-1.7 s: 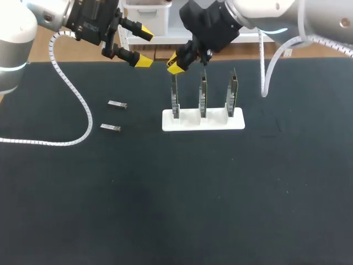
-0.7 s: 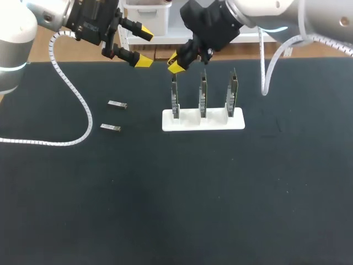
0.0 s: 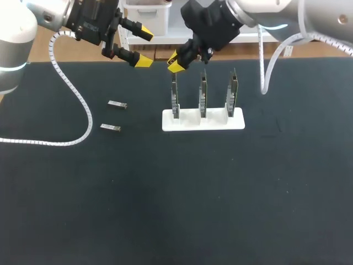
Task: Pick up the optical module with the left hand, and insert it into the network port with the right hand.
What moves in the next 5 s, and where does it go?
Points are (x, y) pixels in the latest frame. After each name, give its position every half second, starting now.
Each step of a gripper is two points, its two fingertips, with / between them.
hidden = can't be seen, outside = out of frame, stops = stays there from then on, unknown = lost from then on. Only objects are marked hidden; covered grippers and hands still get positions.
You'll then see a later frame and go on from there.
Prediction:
small silver optical module: (173, 67) (173, 67) (173, 67) (173, 67) (173, 69) (174, 70) (174, 72) (174, 77) (174, 79) stops
robot's right gripper: (171, 68)/(171, 65) (167, 66)/(167, 63) (171, 67)/(170, 64) (170, 69)/(170, 65) (170, 69)/(170, 65) (172, 71)/(171, 68) (173, 74)/(172, 70) (172, 74)/(171, 60) (173, 73)/(172, 57) (171, 66)/(171, 65) (171, 70)/(171, 69)

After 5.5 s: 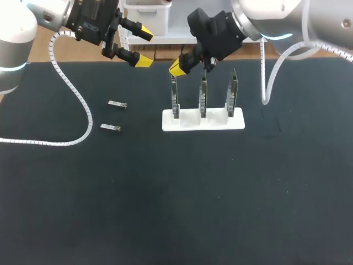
robot's right gripper: (172, 72)/(172, 72) (172, 73)/(172, 73) (173, 74)/(173, 74) (170, 70)/(170, 69) (171, 73)/(171, 73) (172, 74)/(172, 74) (172, 75)/(172, 74) (172, 74)/(172, 74) (171, 70)/(171, 69) (171, 63)/(171, 63) (178, 63)/(178, 56)

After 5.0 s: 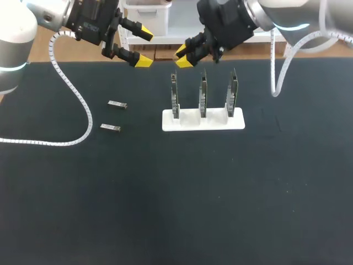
robot's left gripper: (152, 39)/(150, 62) (152, 39)/(150, 62) (152, 39)/(150, 62) (152, 39)/(150, 62) (152, 39)/(150, 62) (152, 39)/(150, 62) (152, 39)/(150, 62) (146, 37)/(145, 61) (122, 59)/(120, 83) (109, 72)/(107, 92) (99, 93)/(94, 113)
robot's right gripper: (178, 63)/(178, 56) (190, 73)/(187, 48) (206, 73)/(202, 48) (219, 81)/(215, 55) (238, 73)/(229, 48) (234, 68)/(225, 44) stops

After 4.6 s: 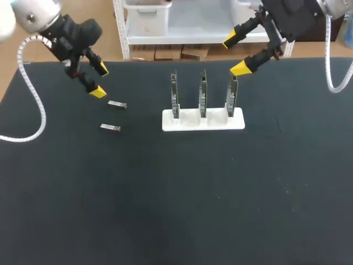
robot's left gripper: (106, 74)/(103, 94) (99, 96)/(94, 115) (97, 97)/(91, 116) (97, 97)/(92, 116) (97, 97)/(92, 116) (97, 97)/(91, 116) (97, 97)/(91, 116) (96, 95)/(91, 114) (95, 98)/(88, 123) (96, 109)/(91, 133) (105, 108)/(98, 132)
robot's right gripper: (233, 71)/(226, 46) (233, 71)/(226, 46) (233, 71)/(226, 46) (237, 73)/(230, 49) (243, 71)/(234, 48) (235, 64)/(225, 43) stops

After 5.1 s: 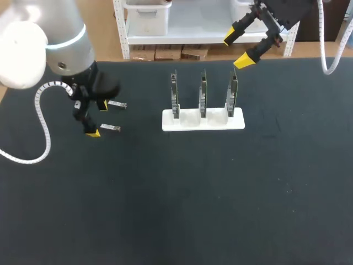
small silver optical module: (110, 128) (110, 128) (110, 128) (110, 128) (110, 128) (110, 128) (110, 128) (110, 128) (110, 128) (114, 119) (118, 110)
robot's left gripper: (104, 110)/(96, 134) (108, 113)/(99, 136) (110, 114)/(100, 136) (110, 117)/(100, 139) (113, 118)/(102, 140) (110, 116)/(100, 138) (109, 116)/(99, 138) (108, 116)/(99, 137) (106, 117)/(99, 135) (104, 125)/(101, 132) (107, 123)/(105, 126)

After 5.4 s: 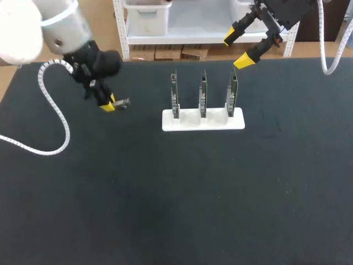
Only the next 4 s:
small silver optical module: (121, 103) (123, 84) (122, 72) (120, 71) (120, 71) (121, 67) (146, 55) (163, 54) (171, 54)
robot's left gripper: (112, 107)/(111, 110) (122, 87)/(121, 90) (118, 78)/(117, 82) (116, 79)/(115, 83) (116, 79)/(115, 83) (118, 76)/(117, 79) (143, 64)/(142, 68) (161, 63)/(161, 67) (169, 64)/(168, 68)

